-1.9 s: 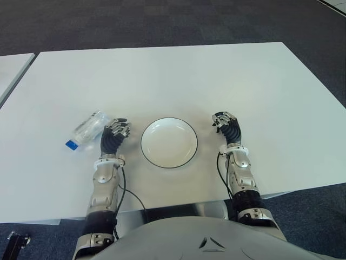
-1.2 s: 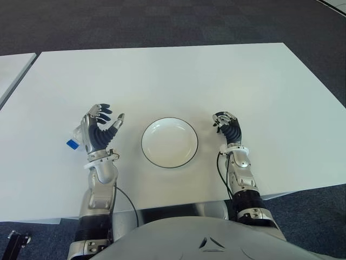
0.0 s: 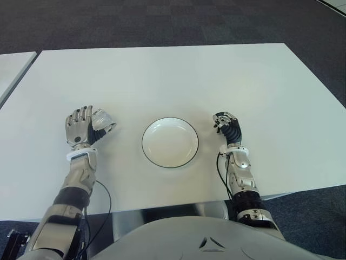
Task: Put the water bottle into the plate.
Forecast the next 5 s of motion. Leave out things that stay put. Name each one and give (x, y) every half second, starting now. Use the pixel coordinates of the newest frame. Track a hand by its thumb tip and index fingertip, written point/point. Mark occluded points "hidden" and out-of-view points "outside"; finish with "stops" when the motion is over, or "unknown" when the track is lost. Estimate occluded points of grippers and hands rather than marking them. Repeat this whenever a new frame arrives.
clear water bottle with blue cap: (91, 127) (90, 124) (90, 120) (88, 119) (90, 119) (89, 119) (91, 118) (94, 117) (102, 114) (118, 104) (137, 97)
left robot hand: (115, 124)/(91, 106) (114, 117)/(90, 101) (112, 114)/(91, 100) (109, 115)/(90, 103) (108, 121)/(90, 108) (107, 120)/(90, 108) (106, 119)/(91, 108) (111, 117)/(94, 108) (120, 115)/(103, 107) (137, 109)/(121, 99) (157, 106)/(141, 94)

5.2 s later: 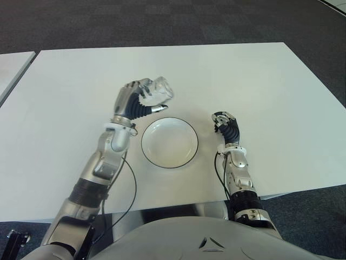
clear water bottle with blue cap: (147, 97) (170, 117) (176, 134) (176, 137) (173, 136) (170, 134) (167, 133) (165, 130) (166, 129) stops
left robot hand: (167, 107)/(150, 94) (188, 130)/(179, 109) (192, 148)/(188, 126) (191, 150)/(187, 128) (188, 146)/(185, 125) (187, 144)/(185, 118) (186, 141)/(182, 109) (183, 136)/(174, 102) (181, 129)/(162, 94) (178, 125)/(151, 89) (178, 127)/(148, 91)

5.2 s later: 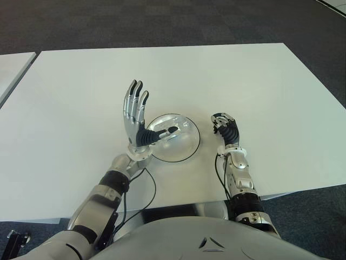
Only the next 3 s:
left robot hand: (177, 128)/(148, 92) (159, 120)/(124, 94) (138, 114)/(109, 108) (126, 116)/(106, 120) (121, 123)/(106, 126) (123, 123)/(111, 126) (125, 122)/(114, 128)

